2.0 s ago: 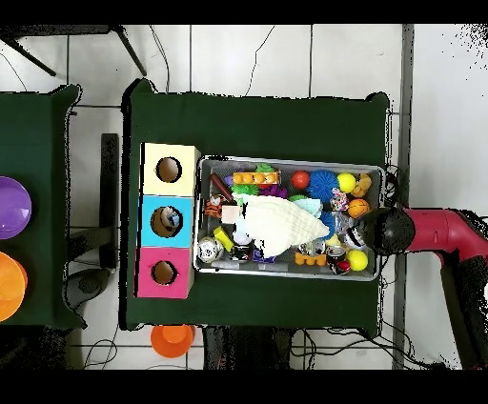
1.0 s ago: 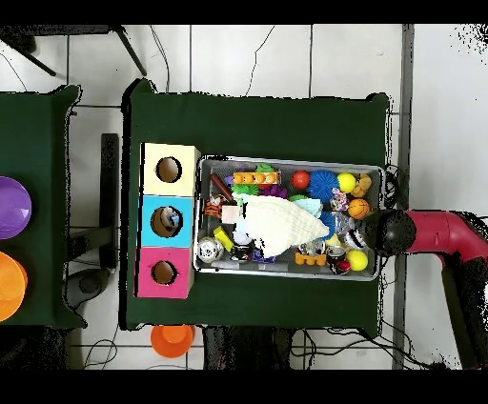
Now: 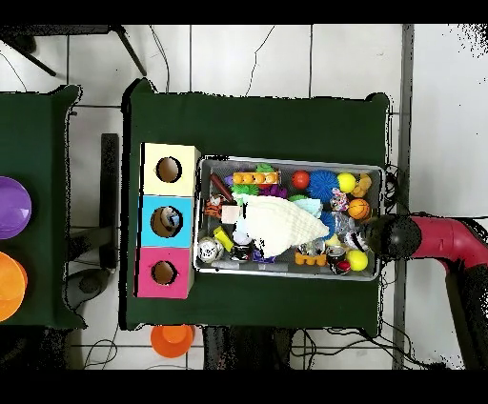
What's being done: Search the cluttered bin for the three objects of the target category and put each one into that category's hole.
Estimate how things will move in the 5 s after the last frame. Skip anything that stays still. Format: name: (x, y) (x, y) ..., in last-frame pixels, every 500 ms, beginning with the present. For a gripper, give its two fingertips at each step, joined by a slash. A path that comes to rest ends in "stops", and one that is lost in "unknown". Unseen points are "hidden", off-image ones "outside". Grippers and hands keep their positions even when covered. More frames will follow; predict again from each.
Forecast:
gripper: (360, 236)/(372, 228) (359, 236)/(371, 229) (359, 236)/(371, 228) (358, 235)/(370, 228) (356, 233)/(368, 226) (356, 225)/(356, 225) (355, 225)/(355, 225) (347, 227)/(358, 220) (343, 225)/(355, 217) stops

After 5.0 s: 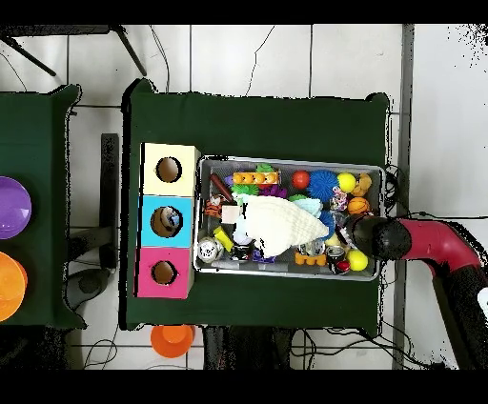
crushed clear plastic bottle: (343, 221) (343, 221) (343, 221) (343, 221) (344, 216) (349, 204) (357, 212) (355, 210) (357, 207) (352, 204) (338, 200)
gripper: (341, 225)/(352, 218) (341, 225)/(353, 218) (351, 218)/(351, 218) (351, 218)/(351, 218) (353, 218)/(353, 217) (368, 216)/(368, 215) (377, 217)/(377, 216) (371, 214)/(371, 214) (380, 214)/(380, 214) (382, 210)/(382, 210) (359, 206)/(359, 206)

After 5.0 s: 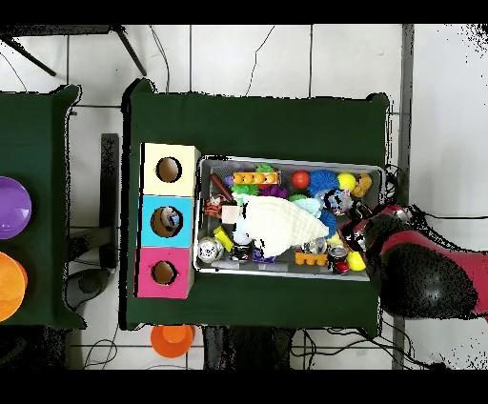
crushed clear plastic bottle: (338, 200) (319, 193) (300, 188) (280, 191) (269, 196) (260, 198) (233, 202) (211, 205) (181, 202) (170, 190) (177, 180)
gripper: (360, 206)/(360, 206) (346, 199)/(346, 199) (329, 193)/(329, 193) (306, 198)/(306, 198) (293, 201)/(293, 201) (281, 203)/(281, 203) (256, 206)/(256, 206) (229, 209)/(229, 209) (196, 208)/(196, 208) (186, 191)/(186, 191) (200, 189)/(200, 189)

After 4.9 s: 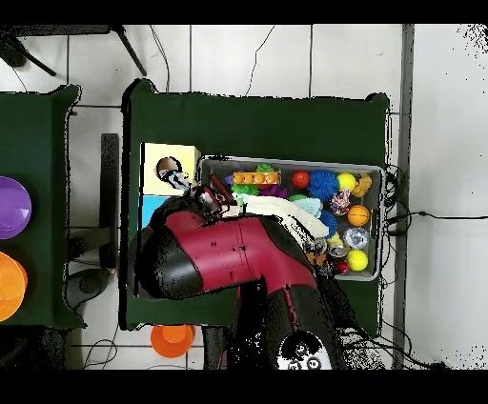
crushed clear plastic bottle: (176, 180) (181, 180) (178, 176) (178, 173) (179, 175) (178, 179) (170, 183) (166, 195) (165, 205) (164, 211) (165, 216)
gripper: (198, 188)/(198, 188) (201, 188)/(201, 188) (200, 185)/(200, 185) (200, 182)/(200, 182) (201, 184)/(201, 184) (198, 188)/(198, 188) (186, 190)/(186, 190) (182, 203)/(182, 203) (182, 213)/(182, 213) (182, 217)/(182, 217) (179, 224)/(179, 224)

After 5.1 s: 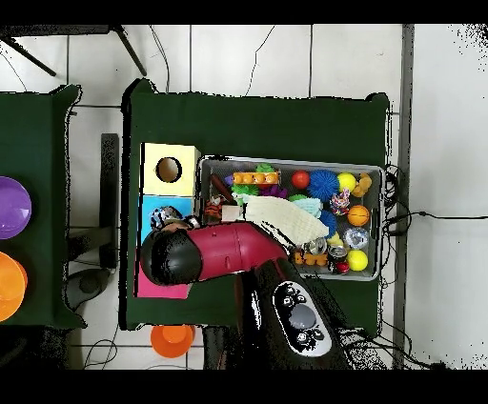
gripper: (179, 225)/(179, 225) (181, 227)/(181, 227) (180, 230)/(180, 230) (173, 237)/(187, 229) (173, 238)/(188, 230) (173, 237)/(188, 230) (176, 232)/(191, 224) (176, 227)/(192, 219) (179, 222)/(194, 214) (179, 204)/(194, 197) (176, 194)/(192, 187)

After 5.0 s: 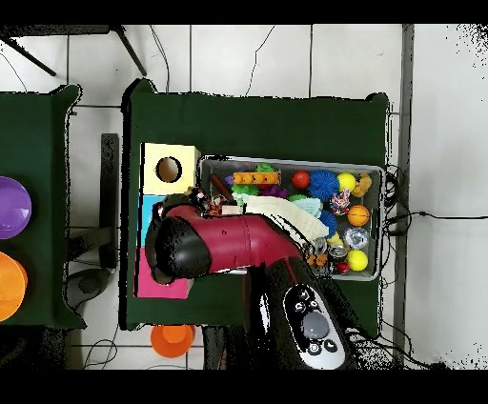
gripper: (176, 194)/(192, 187) (175, 192)/(192, 185) (173, 183)/(191, 176) (170, 184)/(188, 177) (161, 194)/(178, 187) (170, 220)/(170, 220) (171, 229)/(171, 229) (175, 214)/(175, 214) (178, 203)/(178, 203) (178, 211)/(178, 211) (177, 218)/(177, 218)

